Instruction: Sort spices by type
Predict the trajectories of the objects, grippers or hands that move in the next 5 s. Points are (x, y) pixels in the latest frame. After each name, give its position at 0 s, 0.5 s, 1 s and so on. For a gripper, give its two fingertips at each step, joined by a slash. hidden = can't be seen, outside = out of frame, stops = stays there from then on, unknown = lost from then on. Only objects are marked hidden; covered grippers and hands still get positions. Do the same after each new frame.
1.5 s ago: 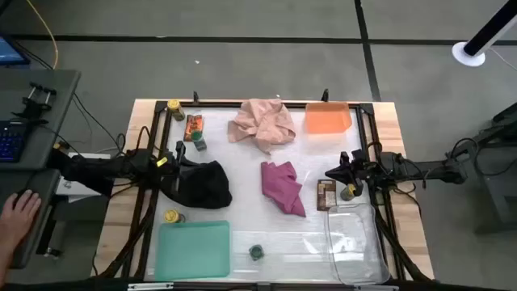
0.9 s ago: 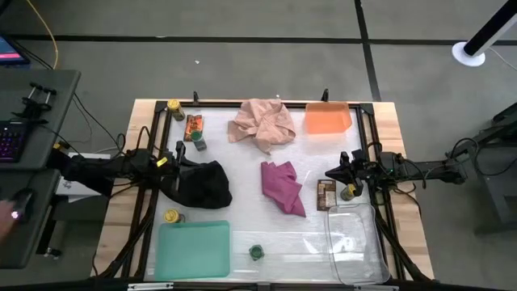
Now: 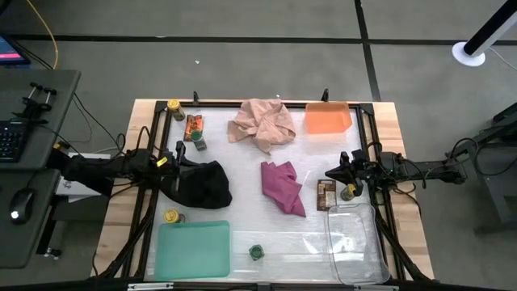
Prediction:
robot's right gripper: (325, 174)/(325, 174) (325, 174)/(325, 174) (325, 174)/(325, 174) (325, 174)/(325, 174) (337, 142)/(337, 141) (354, 177)/(355, 172) (351, 183)/(359, 175) (349, 191)/(361, 185) (349, 188)/(362, 183) (348, 192)/(361, 188) (350, 194)/(361, 188)

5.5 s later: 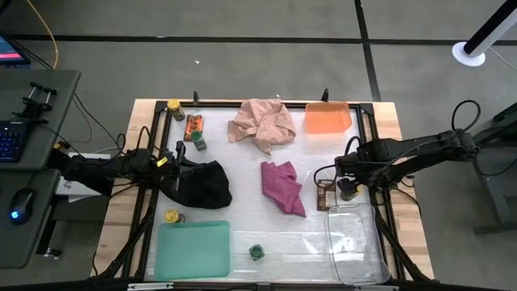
yellow-capped spice jar: (351, 191) (351, 191) (351, 191) (350, 191) (350, 191) (343, 175) (342, 126) (343, 116) (343, 120) stops
robot's right gripper: (350, 192)/(365, 184) (348, 189)/(363, 183) (346, 190)/(362, 183) (346, 193)/(360, 184) (348, 195)/(359, 186) (337, 181)/(347, 174) (338, 119)/(349, 114) (340, 118)/(350, 112) (341, 123)/(350, 117) (336, 123)/(347, 117) (335, 123)/(345, 117)

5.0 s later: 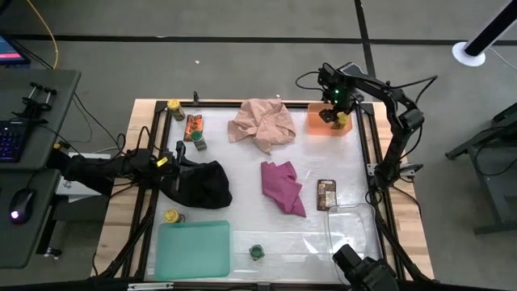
robot's left gripper: (203, 167)/(203, 167) (203, 167)/(203, 167) (203, 167)/(203, 167) (203, 167)/(203, 167) (201, 162)/(201, 162) (185, 139)/(185, 139) (204, 125)/(204, 125) (193, 103)/(193, 103) (172, 100)/(172, 100) (167, 101)/(167, 101) (165, 102)/(165, 102)
robot's right gripper: (335, 123)/(345, 117) (335, 123)/(345, 116) (335, 120)/(348, 111) (299, 91)/(311, 87) (259, 101)/(268, 95) (246, 113)/(255, 108) (251, 104)/(258, 100) (275, 107)/(280, 99) (290, 103)/(290, 103) stops

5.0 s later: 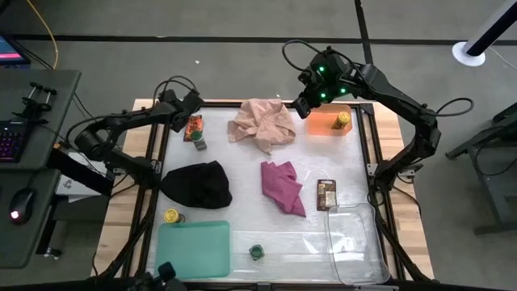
yellow-capped spice jar: hidden hidden hidden hidden (238, 135) (249, 159) (251, 164) stops
orange printed packet: (193, 128) (193, 128) (204, 129) (211, 132) hidden (212, 135) hidden (212, 135) stops
robot's left gripper: (165, 102)/(165, 102) (170, 103)/(170, 103) (189, 104)/(189, 104) (213, 108)/(213, 108) (233, 129)/(233, 129) (253, 152)/(253, 152) (238, 133)/(238, 133) (203, 133)/(203, 133) (206, 138)/(206, 138) stops
robot's right gripper: (291, 106)/(291, 106) (291, 107)/(291, 107) (291, 107)/(291, 107) (291, 107)/(291, 107) (291, 107)/(291, 107) (290, 108)/(290, 108) (272, 112)/(272, 111) (245, 166)/(244, 152) (248, 172)/(245, 154) (249, 171)/(247, 154) (249, 173)/(248, 158)

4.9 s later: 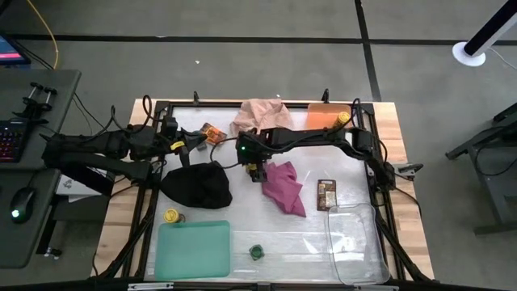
yellow-capped spice jar: (251, 166) (264, 158) hidden hidden (329, 120) (329, 123) (330, 125) (331, 125) (332, 125) (332, 125) hidden
robot's left gripper: (207, 136)/(207, 136) (207, 136)/(207, 136) (228, 147)/(228, 147) (243, 168)/(243, 168) (246, 155)/(246, 155) (243, 122)/(243, 122) (240, 115)/(240, 115) (240, 115)/(240, 115) (238, 124)/(238, 124) (218, 179)/(218, 179) (180, 215)/(180, 215)
robot's right gripper: (250, 174)/(248, 157) (253, 170)/(253, 160) (293, 172)/(298, 161) (322, 138)/(331, 131) (326, 116)/(336, 115) (324, 120)/(334, 120) (326, 122)/(336, 121) (323, 123)/(339, 121) (324, 108)/(340, 108) (308, 115)/(309, 115) (298, 140)/(298, 140)

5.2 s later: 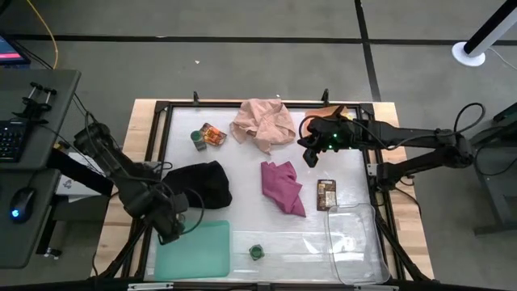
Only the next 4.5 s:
yellow-capped spice jar: (174, 217) (176, 216) (181, 216) hidden hidden (223, 200) (231, 203) (241, 206) (252, 210) (274, 226)
black cloth: (197, 185) (197, 185) (197, 184) (200, 179) (200, 179) (207, 169) (211, 167) (215, 167) (218, 167) (221, 168)
robot's left gripper: (169, 217)/(169, 217) (166, 216)/(166, 216) (177, 219)/(177, 219) (184, 204)/(184, 204) (181, 204)/(181, 204) (241, 189)/(241, 189) (212, 171)/(212, 171) (216, 197)/(216, 197) (234, 204)/(234, 204) (244, 175)/(244, 175)
robot's right gripper: (298, 142)/(298, 142) (298, 139)/(298, 139) (298, 139)/(298, 139) (298, 139)/(298, 139) (298, 139)/(298, 139) (298, 139)/(298, 139) (281, 146)/(282, 145) (264, 177)/(270, 173) (264, 174)/(269, 172) (271, 175)/(275, 171)

